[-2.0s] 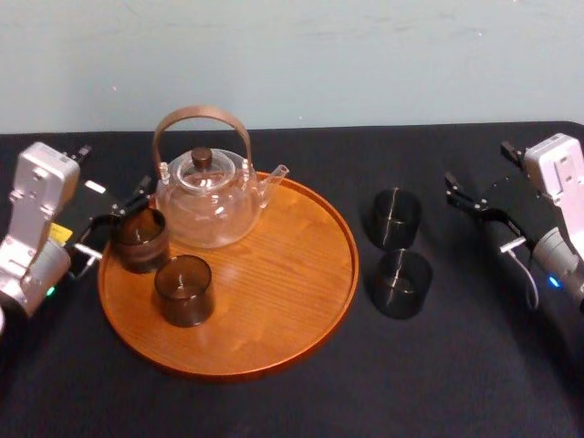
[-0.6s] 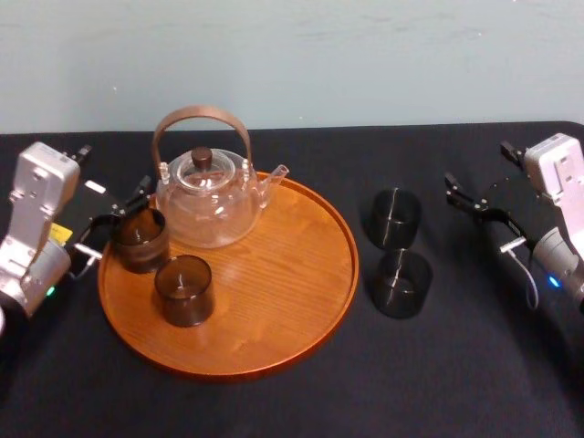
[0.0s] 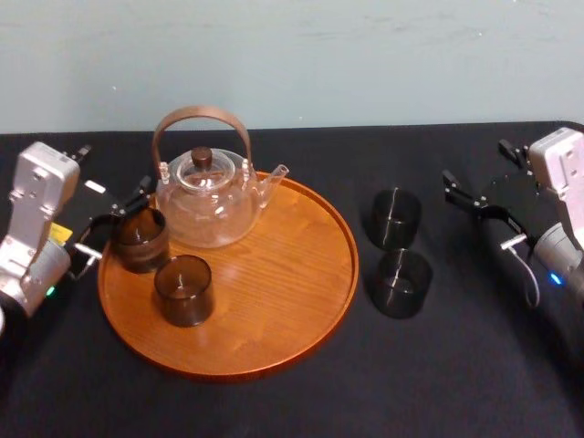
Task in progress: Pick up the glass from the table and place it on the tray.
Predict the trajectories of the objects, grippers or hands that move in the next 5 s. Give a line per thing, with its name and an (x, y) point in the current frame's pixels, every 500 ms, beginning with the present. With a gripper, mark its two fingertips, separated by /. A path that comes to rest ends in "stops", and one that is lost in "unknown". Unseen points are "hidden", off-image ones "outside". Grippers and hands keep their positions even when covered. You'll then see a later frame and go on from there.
robot's right gripper: (449, 171)/(500, 144) (448, 183)/(498, 158) (450, 220)/(494, 187) (449, 270)/(483, 230) (437, 316)/(462, 269) (427, 315)/(453, 271) (426, 297)/(456, 259) (417, 292)/(447, 255) (406, 294)/(435, 257) (393, 294)/(422, 256) (383, 288)/(412, 252)

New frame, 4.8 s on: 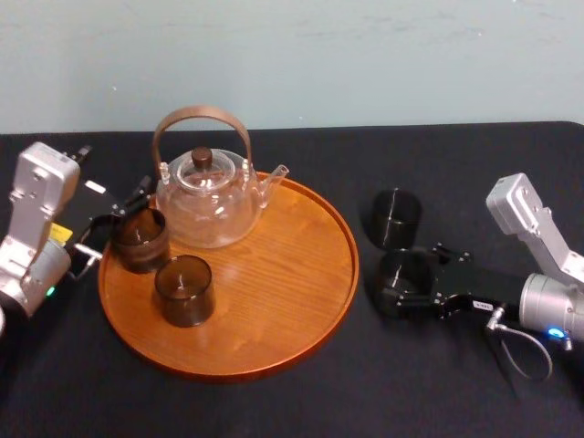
smoky glass cup: (402, 283) (403, 281) (404, 281) (404, 278) (392, 257) (347, 248) (318, 262) (295, 282) (286, 296) stops
robot's right gripper: (386, 290)/(414, 253) (383, 288)/(412, 252) (384, 286)/(410, 253) (384, 285)/(410, 252) (371, 268)/(395, 229) (331, 258)/(353, 215) (284, 269)/(304, 225) (269, 294)/(289, 251) (267, 308)/(286, 266) stops

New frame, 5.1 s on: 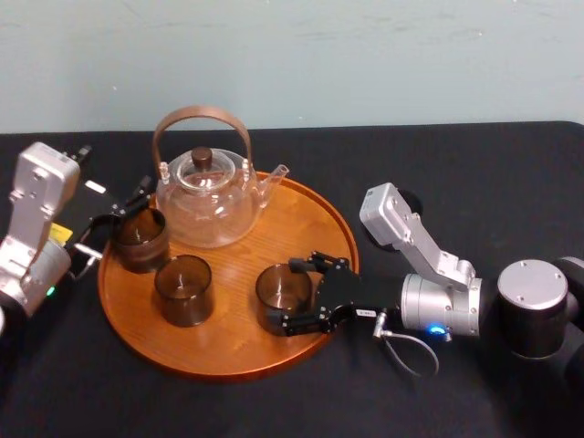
robot's right gripper: (268, 311)/(290, 265) (268, 311)/(290, 265) (292, 312)/(315, 267) (342, 313)/(365, 267) (391, 277)/(423, 242) (414, 254)/(451, 229) (406, 249)/(443, 225) (393, 235)/(430, 211) (381, 228)/(418, 204) (371, 225)/(408, 201) (370, 224)/(406, 200)

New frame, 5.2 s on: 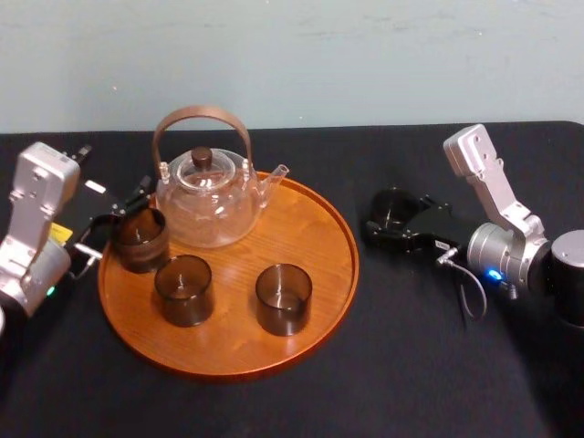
smoky glass cup: (393, 219) (395, 211) (397, 203) (357, 201) (330, 210) (310, 221) (308, 228) (308, 234) stops
robot's right gripper: (372, 223)/(405, 201) (372, 223)/(405, 201) (374, 209)/(407, 184) (338, 207)/(367, 175) (301, 222)/(326, 187) (289, 231)/(314, 196) (288, 237)/(313, 204) (288, 245)/(313, 212) (288, 246)/(314, 211) (288, 247)/(315, 210) (294, 245)/(322, 208)

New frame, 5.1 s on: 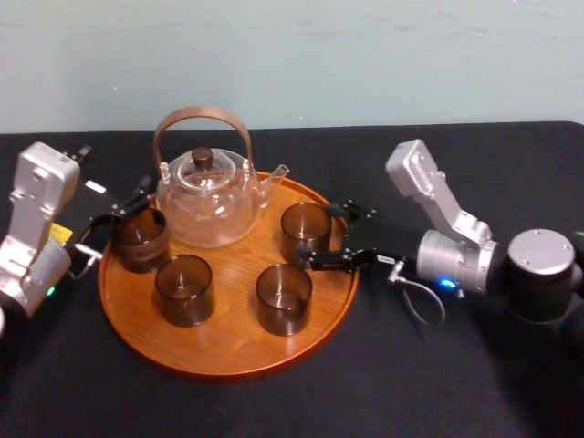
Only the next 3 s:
robot's right gripper: (298, 245)/(326, 209) (341, 251)/(370, 213) (389, 230)/(425, 194) (414, 195)/(460, 165) (422, 189)/(470, 167) stops

